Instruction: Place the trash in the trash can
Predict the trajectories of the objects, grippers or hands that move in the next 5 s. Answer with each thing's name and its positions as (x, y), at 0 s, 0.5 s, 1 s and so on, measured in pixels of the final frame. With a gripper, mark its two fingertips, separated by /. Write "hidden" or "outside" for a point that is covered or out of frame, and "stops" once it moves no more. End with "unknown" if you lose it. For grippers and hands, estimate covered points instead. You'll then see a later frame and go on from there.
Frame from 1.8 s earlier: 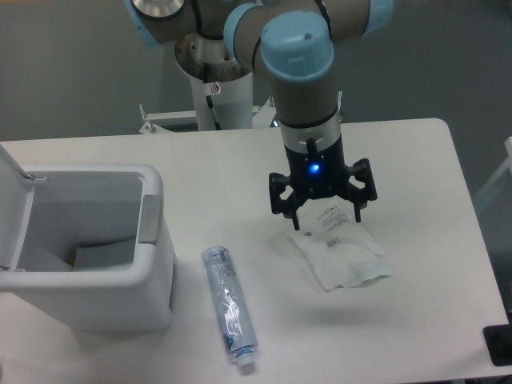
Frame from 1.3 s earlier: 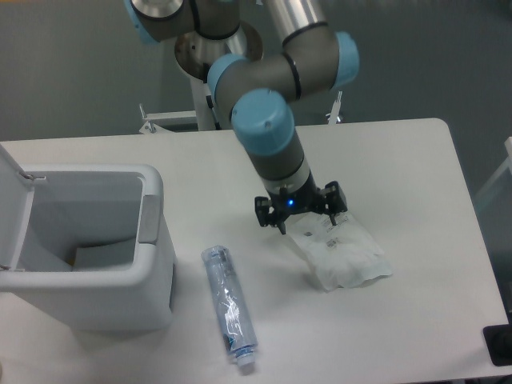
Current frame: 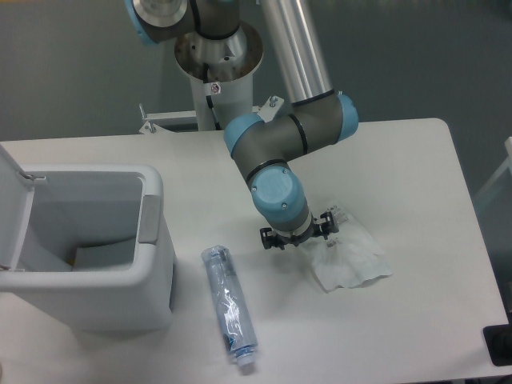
white plastic wrapper: (340, 248) (340, 248) (340, 249) (338, 255) (339, 255) (347, 259) (358, 274) (251, 230) (146, 208) (91, 204) (81, 201)
gripper: (325, 235)/(285, 245) (332, 239)/(293, 250) (327, 241)/(297, 250) (318, 244)/(306, 247) (310, 247)/(310, 247) (320, 243)/(320, 243) (318, 257)/(318, 257) (226, 211)/(226, 211) (101, 172)/(101, 172) (70, 182)/(70, 182) (66, 175)/(66, 175)

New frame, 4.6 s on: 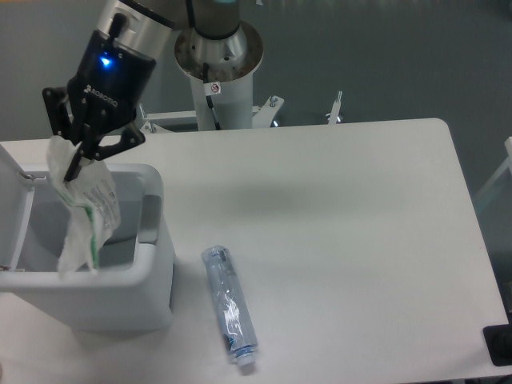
white plastic wrapper: (86, 204) (80, 201) (88, 227) (81, 236) (76, 244) (75, 245) (74, 244) (71, 243) (72, 244) (81, 244) (99, 254)
gripper: (69, 180)/(69, 180) (66, 176)/(66, 176) (90, 211)/(90, 211) (75, 216)/(75, 216) (75, 229)/(74, 228) (78, 233)/(74, 230) (73, 230)/(67, 226) (70, 230)/(63, 226) (72, 230)/(62, 224) (90, 228)/(39, 197) (154, 181)/(92, 154)

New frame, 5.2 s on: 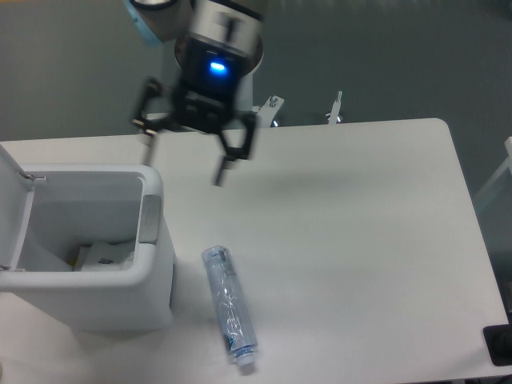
clear plastic bottle: (230, 305) (230, 305) (230, 305) (230, 305) (230, 305) (230, 305) (229, 305) (229, 305) (247, 302) (275, 297) (313, 282)
gripper: (214, 175)/(149, 157) (324, 247)/(271, 253) (314, 306)/(266, 317) (289, 339)/(243, 349) (271, 342)/(225, 350) (270, 342)/(225, 351) (271, 343)/(229, 351) (266, 343)/(233, 350) (264, 344)/(231, 350) (290, 341)/(256, 349) (394, 311)/(352, 333)

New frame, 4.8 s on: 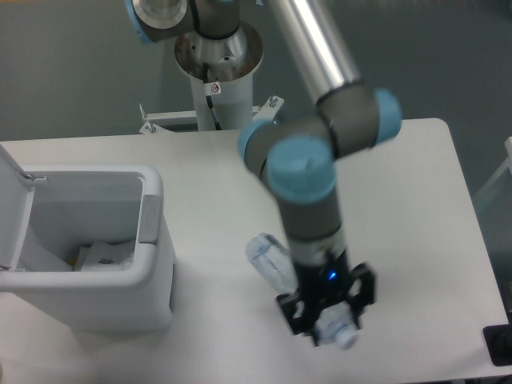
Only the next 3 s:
clear plastic bottle: (301, 290) (305, 268) (229, 233) (140, 228) (102, 240) (94, 247) (94, 250)
gripper: (360, 323)/(322, 339) (387, 294)/(338, 318) (294, 253)/(233, 271) (190, 260)/(123, 270) (131, 279)/(70, 284) (124, 271)/(57, 275) (197, 256)/(123, 263)

